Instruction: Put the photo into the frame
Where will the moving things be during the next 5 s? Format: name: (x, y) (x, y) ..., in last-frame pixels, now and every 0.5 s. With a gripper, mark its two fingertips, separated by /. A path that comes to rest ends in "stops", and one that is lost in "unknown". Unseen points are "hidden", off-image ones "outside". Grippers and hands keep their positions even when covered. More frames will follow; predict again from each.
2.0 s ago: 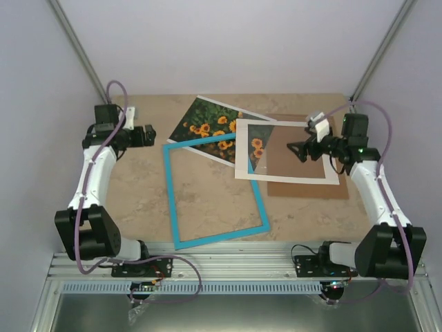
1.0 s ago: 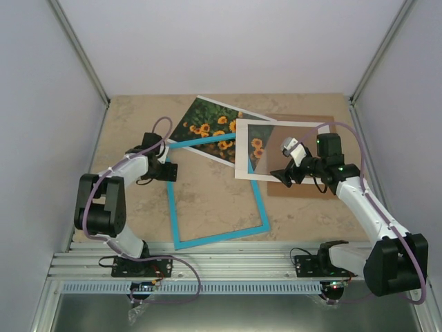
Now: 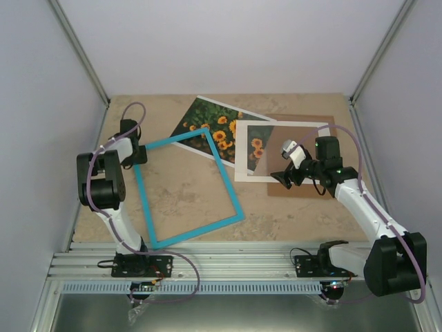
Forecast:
blue and wood picture frame: (184, 185) (186, 186) (191, 162) (204, 172) (212, 182) (216, 190) (223, 187) (227, 175) (233, 100) (252, 80) (248, 105)
robot's left gripper: (130, 161)/(140, 160) (138, 162)/(143, 161) (143, 134)/(147, 133) (169, 128)/(173, 128) (196, 135)/(199, 134) (203, 142)/(206, 142) (204, 146)/(207, 145) (178, 127)/(191, 120) (113, 110)/(125, 92) (135, 116)/(153, 108) (160, 119)/(180, 118)
robot's right gripper: (272, 174)/(286, 154) (272, 172)/(286, 152) (275, 160)/(291, 136) (290, 153)/(304, 123) (283, 154)/(294, 134) (255, 161)/(261, 152) (245, 158)/(247, 157) (247, 146)/(248, 144) (291, 81)/(296, 76) (298, 102)/(303, 101) (284, 131)/(289, 131)

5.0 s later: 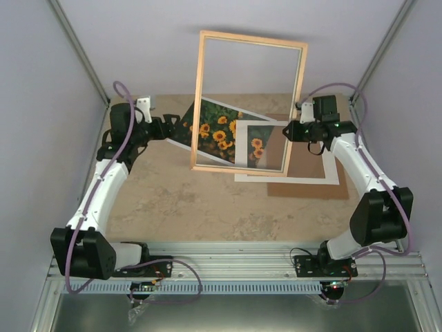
blue and wood picture frame: (248, 105) (243, 111) (239, 123) (232, 132) (209, 140) (188, 155) (184, 163) (186, 167) (187, 170) (186, 170) (183, 170)
robot's left gripper: (160, 119)/(179, 118) (170, 125)/(191, 126) (175, 117)/(194, 118) (187, 127)/(195, 128) (174, 132)/(178, 133) (145, 146)/(149, 146) (143, 160)/(148, 159) (148, 143)/(171, 148) (218, 141)/(237, 150) (231, 147)/(252, 150) (230, 152)/(251, 152)
robot's right gripper: (284, 131)/(289, 131) (279, 137)/(283, 137) (275, 149)/(279, 149) (267, 155)/(271, 156) (262, 151)/(270, 152) (269, 142)/(281, 142) (283, 142)/(295, 142) (314, 144)/(330, 143) (333, 155)/(349, 157) (335, 158)/(350, 162) (335, 156)/(349, 161)

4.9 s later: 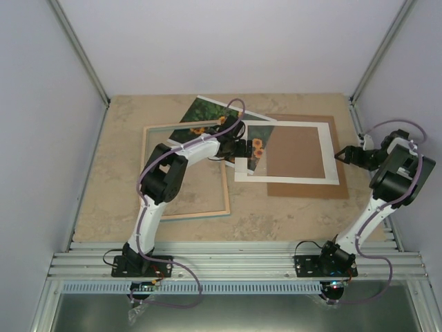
white paper mat: (286, 152) (289, 152) (293, 148) (295, 149) (298, 154) (298, 154) (299, 153) (301, 151) stops
clear plastic sheet: (289, 150) (291, 150) (294, 147) (296, 149) (299, 150) (299, 146) (300, 134) (303, 90) (296, 68) (270, 91) (248, 111)
robot's left gripper: (230, 152)/(251, 152) (239, 151)/(258, 151) (247, 150)/(264, 150) (247, 149)/(264, 150) (248, 149)/(264, 149) (248, 149)/(264, 149) (245, 148)/(265, 150) (217, 101)/(240, 108) (192, 99)/(216, 116) (182, 109)/(202, 136) (187, 103)/(205, 129)
robot's right gripper: (335, 157)/(350, 161) (332, 156)/(342, 160) (333, 159)/(339, 161) (337, 160)/(341, 162) (339, 157)/(341, 158) (333, 154)/(336, 157) (335, 148)/(335, 149) (337, 108)/(337, 107) (333, 94)/(333, 93) (325, 104)/(325, 103) (314, 109)/(314, 108)

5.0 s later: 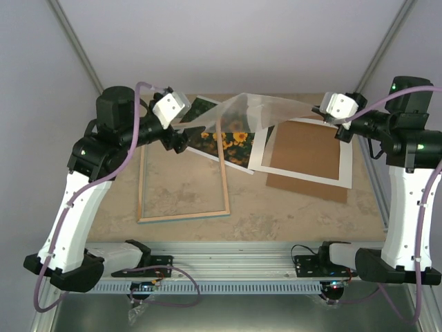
clear plastic sheet: (247, 113) (254, 116) (246, 129) (220, 136) (197, 158) (186, 167) stops
robot's left gripper: (187, 102)/(205, 129) (204, 119)/(212, 135) (213, 137)/(213, 137) (188, 146)/(188, 146) (179, 157)/(179, 157) (159, 157)/(159, 157) (157, 157)/(158, 157) (156, 157)/(156, 157) (154, 158)/(154, 158) stops
robot's right gripper: (314, 109)/(314, 108) (311, 111)/(311, 110) (297, 112)/(302, 102) (285, 108)/(303, 86) (273, 130)/(287, 115) (260, 145)/(273, 131) (257, 145)/(269, 131) stops

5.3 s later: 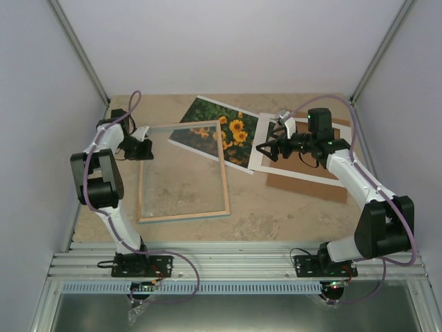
blue and wood picture frame: (183, 170) (183, 170) (183, 171) (186, 172) (191, 173) (198, 174) (209, 174) (221, 172) stops
sunflower photo: (222, 132) (222, 132) (222, 132) (222, 132) (222, 132) (222, 132) (228, 132) (238, 131) stops
white paper mat: (303, 149) (303, 149) (303, 149) (303, 149) (303, 149) (303, 149) (308, 149) (318, 149) stops
clear plastic sheet: (183, 169) (183, 169) (183, 170) (186, 171) (191, 173) (198, 173) (209, 173) (221, 172) (225, 171) (230, 163) (238, 153)
robot's left gripper: (152, 158)/(152, 158) (152, 160)/(152, 160) (152, 160)/(152, 160) (156, 158)/(156, 158) (161, 156)/(161, 156) (164, 160)/(164, 160) (183, 158)/(183, 158) (190, 157)/(190, 157) (194, 153)/(194, 152) (196, 143)/(196, 143) (210, 132)/(210, 132)
robot's right gripper: (257, 147)/(269, 134) (257, 148)/(269, 134) (257, 149)/(269, 135) (257, 148)/(269, 135) (257, 148)/(269, 135) (256, 150)/(265, 146) (261, 150)/(270, 148) (259, 157)/(267, 156) (261, 158)/(265, 158) (267, 146)/(276, 148) (290, 134)/(301, 138)

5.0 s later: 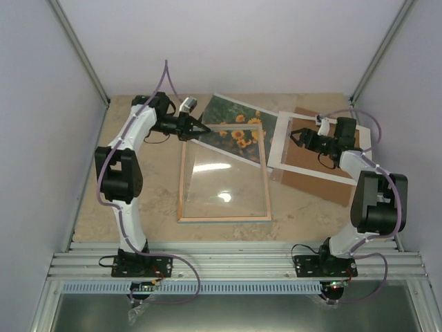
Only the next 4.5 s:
clear plastic sheet: (236, 154) (231, 164) (225, 167) (225, 168) stops
robot's left gripper: (210, 132)/(210, 132) (211, 161)/(211, 161) (203, 154)/(203, 154) (199, 159)/(199, 159) (199, 160)/(199, 160) (197, 162)/(197, 162) (196, 163)/(196, 163) (195, 164)/(195, 164) stops
robot's right gripper: (290, 134)/(301, 138) (293, 137)/(305, 142) (289, 144)/(300, 148) (278, 150)/(286, 152) (264, 164)/(272, 165) stops

